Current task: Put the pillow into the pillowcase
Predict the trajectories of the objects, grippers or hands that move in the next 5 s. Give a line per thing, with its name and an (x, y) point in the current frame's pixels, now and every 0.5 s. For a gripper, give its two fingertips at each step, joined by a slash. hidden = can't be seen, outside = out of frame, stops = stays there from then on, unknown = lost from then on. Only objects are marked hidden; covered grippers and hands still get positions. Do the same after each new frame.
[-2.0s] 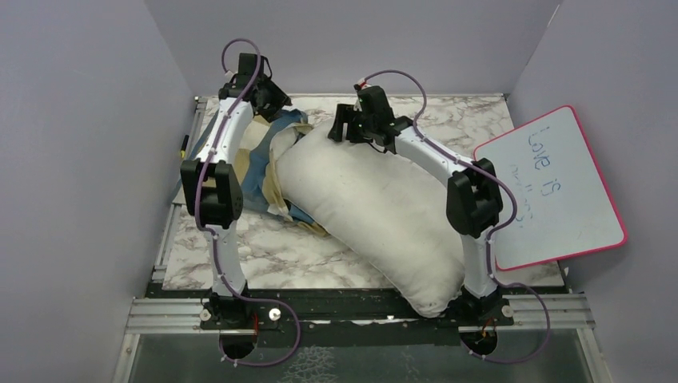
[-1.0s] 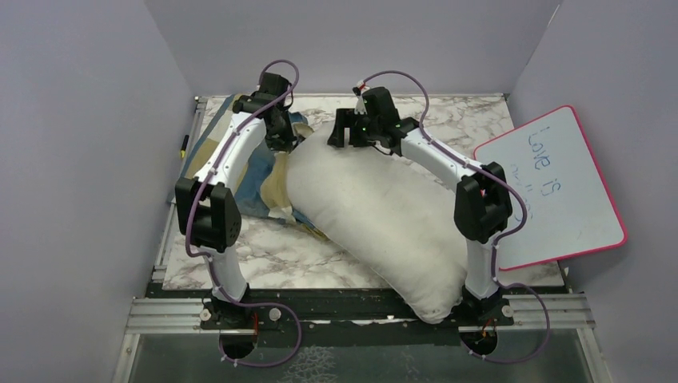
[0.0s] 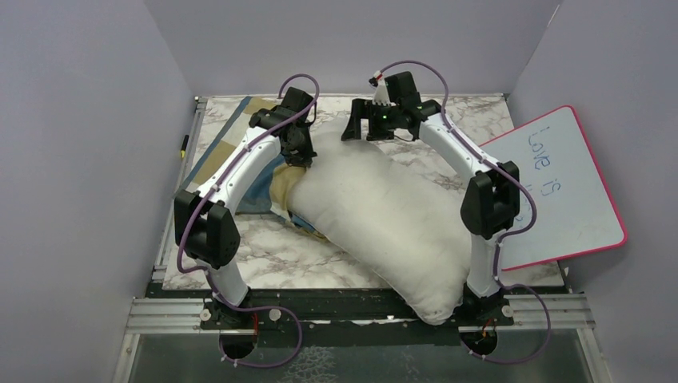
blue and tan pillowcase: (245, 165) (245, 165) (247, 174) (248, 179) (245, 175) (245, 175) (245, 174) (247, 171) stops
robot's left gripper: (309, 165)/(309, 165) (306, 164)/(306, 164) (302, 173)/(303, 173) (275, 125)/(288, 120) (301, 143)/(315, 140) (294, 141)/(308, 141) (298, 147)/(298, 147) (311, 130)/(311, 130) (316, 123)/(316, 123) stops
robot's right gripper: (342, 140)/(365, 140) (341, 130)/(341, 130) (343, 155)/(344, 155) (347, 158)/(347, 158) (346, 158)/(346, 158) (346, 157)/(346, 157) (346, 158)/(346, 158) (341, 141)/(355, 140) (346, 116)/(367, 122) (353, 102)/(374, 109) (342, 122)/(343, 122)

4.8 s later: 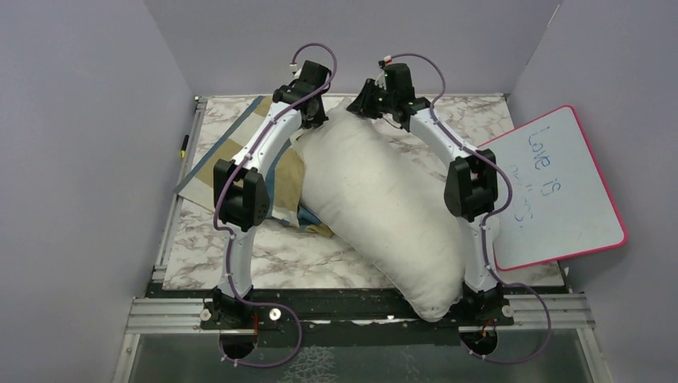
white pillow: (386, 210) (382, 216) (382, 218) (381, 219) (379, 219) (377, 218) (376, 219) (380, 226) (383, 232) stops
blue and tan pillowcase: (248, 170) (248, 167) (251, 167) (254, 167) (257, 164) (267, 156) (270, 149) (274, 150) (277, 150) stops
robot's left gripper: (316, 123)/(316, 123) (318, 114)/(318, 114) (325, 114)/(325, 114) (329, 116)/(329, 116) (335, 111)/(335, 111) (341, 112)/(341, 112) (346, 113)/(346, 113) (354, 121)/(354, 121) (356, 120)/(356, 120) stops
robot's right gripper: (347, 111)/(350, 112) (331, 138)/(331, 137) (318, 146)/(318, 145) (319, 142)/(319, 142) (317, 137)/(317, 137) (321, 135)/(321, 135) (326, 131)/(326, 132) (335, 138)/(338, 139) (349, 138)/(353, 141) (355, 132)/(360, 138) (365, 128)/(367, 131)

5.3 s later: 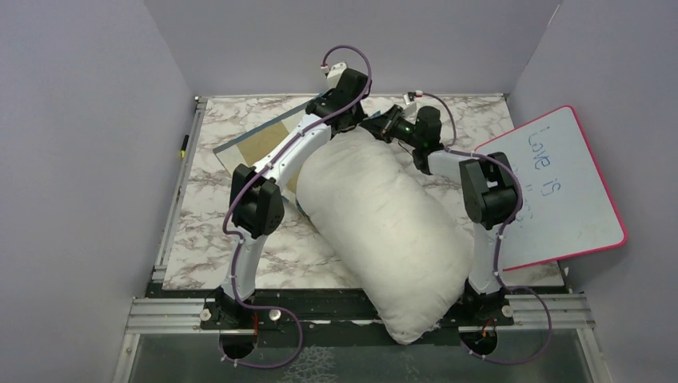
blue and tan pillowcase: (280, 150) (281, 151) (284, 147) (279, 151) (273, 155) (271, 156) (271, 154) (271, 152) (270, 156) stops
robot's left gripper: (358, 116)/(358, 116) (359, 108)/(359, 108) (364, 104)/(364, 104) (356, 115)/(358, 114) (339, 120)/(355, 119) (293, 128)/(310, 128) (296, 131)/(309, 133) (307, 131)/(307, 131) (334, 164)/(334, 164) (323, 155)/(350, 160) (303, 169)/(330, 166)
robot's right gripper: (358, 125)/(358, 125) (337, 135)/(337, 135) (334, 124)/(334, 124) (330, 128)/(330, 128) (330, 136)/(330, 136) (330, 138)/(330, 138) (330, 136)/(330, 136) (330, 137)/(330, 137) (329, 139)/(329, 139) (335, 134)/(342, 138) (352, 120)/(368, 126)

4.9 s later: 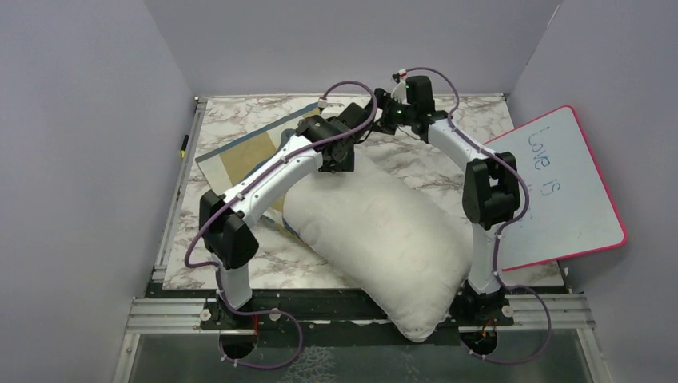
white pillow: (381, 242) (380, 237) (376, 232) (348, 229) (341, 228) (341, 229) (333, 233) (327, 232) (323, 229) (320, 226) (318, 223)
blue and tan pillowcase: (269, 159) (269, 159) (274, 155) (317, 131) (334, 120) (325, 122) (318, 122) (311, 122) (303, 122) (300, 123) (306, 123)
robot's left gripper: (312, 168)/(338, 168) (279, 203)/(307, 190) (295, 211)/(303, 207) (295, 162)/(295, 162) (285, 139)/(303, 135) (337, 139)/(370, 139) (342, 167)/(342, 167) (320, 166)/(320, 166) (312, 157)/(313, 157) (309, 156)/(309, 156) (302, 161)/(302, 161)
robot's right gripper: (352, 122)/(366, 129) (342, 111)/(356, 114) (309, 136)/(323, 137) (347, 129)/(347, 129) (358, 131)/(367, 134) (401, 111)/(416, 116) (400, 113)/(412, 113) (385, 122)/(390, 116) (344, 134)/(350, 124) (336, 115)/(336, 115) (353, 118)/(353, 118)

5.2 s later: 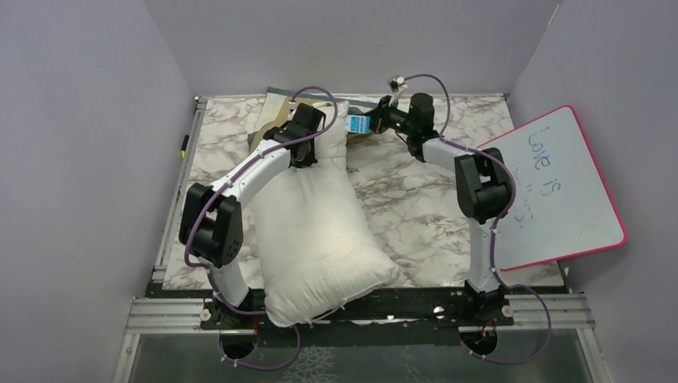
white pillow: (317, 221) (324, 225) (328, 226) (315, 217) (298, 206) (291, 202) (286, 199) (278, 188) (276, 181) (279, 179) (278, 175)
blue and tan pillowcase: (309, 123) (326, 123) (338, 123) (351, 124) (365, 125) (371, 126) (378, 127) (387, 128) stops
robot's left gripper: (303, 162)/(303, 162) (309, 152)/(322, 152) (325, 154)/(346, 157) (333, 142)/(334, 142) (339, 152)/(339, 152) (338, 152)/(339, 152) (336, 150)/(336, 150) (322, 149)/(322, 149) (321, 143)/(333, 144) (348, 151)/(371, 163) (350, 147)/(358, 151)
robot's right gripper: (358, 117)/(358, 117) (375, 147)/(375, 147) (383, 147)/(383, 147) (404, 157)/(404, 157) (401, 138)/(411, 138) (385, 129)/(394, 123) (382, 132)/(382, 132) (385, 148)/(385, 148) (382, 149)/(382, 149) (383, 142)/(383, 142) (384, 143)/(384, 143)

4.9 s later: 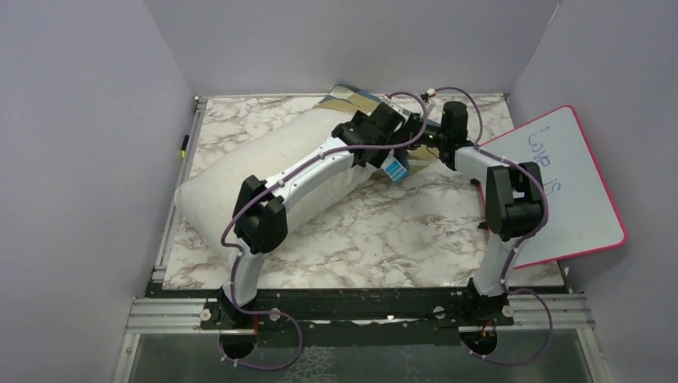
white pillow: (279, 178) (276, 165) (278, 152) (278, 148) (281, 145) (284, 141) (284, 140) (284, 140) (284, 140) (286, 137) (291, 127)
blue and tan pillowcase: (381, 128) (394, 129) (407, 132) (404, 132) (404, 132) (404, 131) (404, 129) (409, 129) stops
robot's left gripper: (350, 143)/(371, 155) (351, 144)/(351, 144) (343, 139)/(356, 139) (337, 131)/(356, 145) (355, 123)/(355, 123) (350, 115)/(350, 115) (351, 114)/(351, 114) (353, 114)/(353, 114) (353, 113)/(353, 113) (353, 112)/(353, 112) (359, 111)/(359, 111)
robot's right gripper: (383, 141)/(383, 141) (380, 153)/(380, 153) (374, 148)/(374, 148) (378, 125)/(378, 125) (381, 125)/(381, 125) (385, 130)/(389, 129) (388, 139)/(394, 139) (383, 125)/(388, 127) (387, 124)/(394, 127) (378, 129)/(378, 129) (368, 134)/(368, 134)

